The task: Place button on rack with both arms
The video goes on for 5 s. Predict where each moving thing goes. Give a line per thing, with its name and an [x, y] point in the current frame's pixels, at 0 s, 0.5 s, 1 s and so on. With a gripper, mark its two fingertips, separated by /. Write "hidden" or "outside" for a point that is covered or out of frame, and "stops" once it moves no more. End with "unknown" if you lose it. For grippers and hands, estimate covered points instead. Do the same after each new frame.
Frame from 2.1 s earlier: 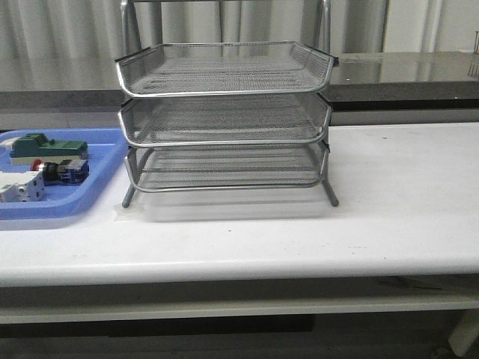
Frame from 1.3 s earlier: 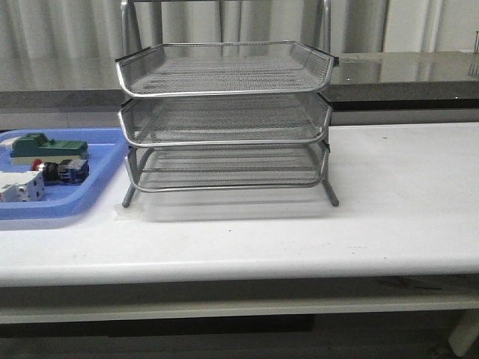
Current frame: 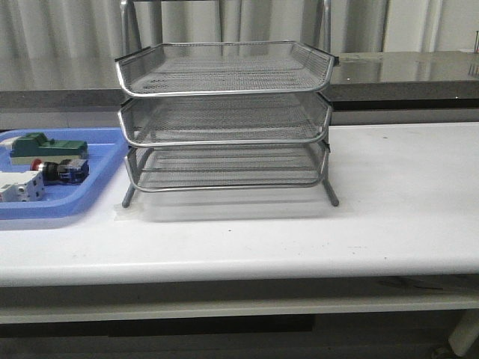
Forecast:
silver mesh tray: [225, 120] [225, 120] [225, 120] [225, 120] [224, 119] [222, 120] [221, 131] [220, 140] [220, 149] [220, 156] [220, 156]
robot's right gripper: outside [444, 19]/outside [362, 87]/[392, 119] [303, 110]/[329, 137] [295, 121]/[310, 137] [302, 131]/[306, 136] [317, 154]/[322, 159] [340, 166]/[351, 178] [339, 122]/[376, 156] outside outside

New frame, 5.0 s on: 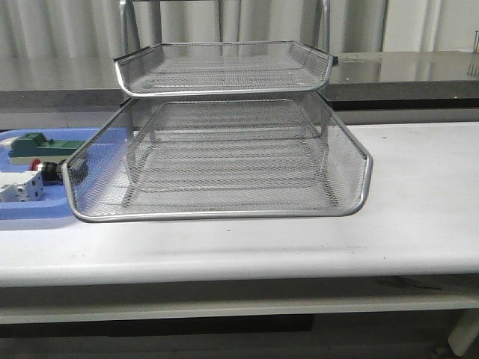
robot's left gripper: outside outside outside outside outside outside outside outside/[4, 41] outside [13, 72]/[39, 94] [58, 116]/[74, 139]

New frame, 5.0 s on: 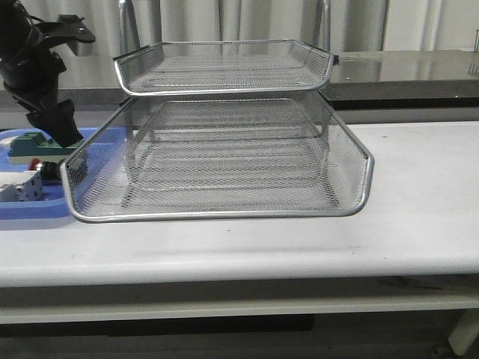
red-capped push button: [60, 171] [60, 171] [60, 171] [59, 167] [55, 149] [37, 67] [27, 16] hidden hidden [224, 151] [226, 161]
robot's left gripper: [58, 116]/[74, 139] [55, 140]/[67, 165] [60, 166]/[71, 191] [64, 170]/[73, 190] [65, 164]/[71, 175] [34, 60]/[45, 68] outside [123, 7]/[133, 8] [233, 106]/[246, 113] [243, 153]/[256, 164] [239, 150]/[259, 167]

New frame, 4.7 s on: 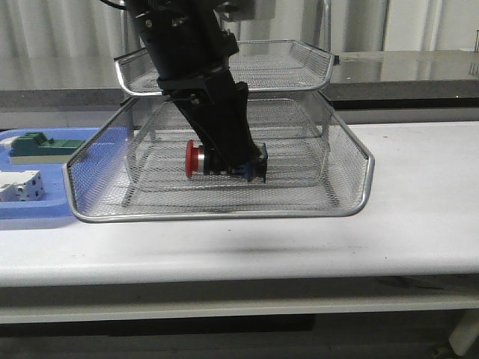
robot's left gripper: [240, 151]/[259, 167] [236, 114]/[259, 127] outside outside outside outside outside outside stops

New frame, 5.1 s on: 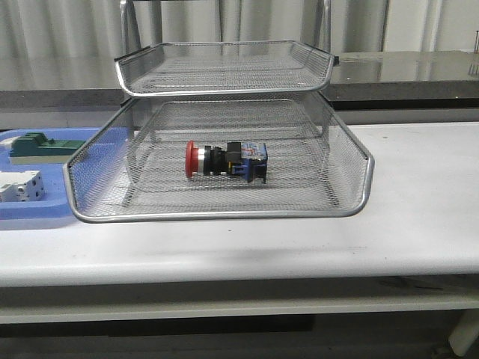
red-capped push button: [226, 161] [226, 161] [226, 160] [227, 159] [228, 146] [229, 130] [230, 117] stops
silver mesh tray: [220, 156] [220, 156] [220, 155] [221, 154] [222, 143] [223, 130] [225, 120] stops
robot's right gripper: outside [393, 196]/[393, 196] [265, 271]/[265, 271] [245, 273]/[245, 273] [251, 216]/[251, 216] [269, 175]/[269, 175] [279, 116]/[279, 116] [446, 8]/[446, 8] outside outside outside

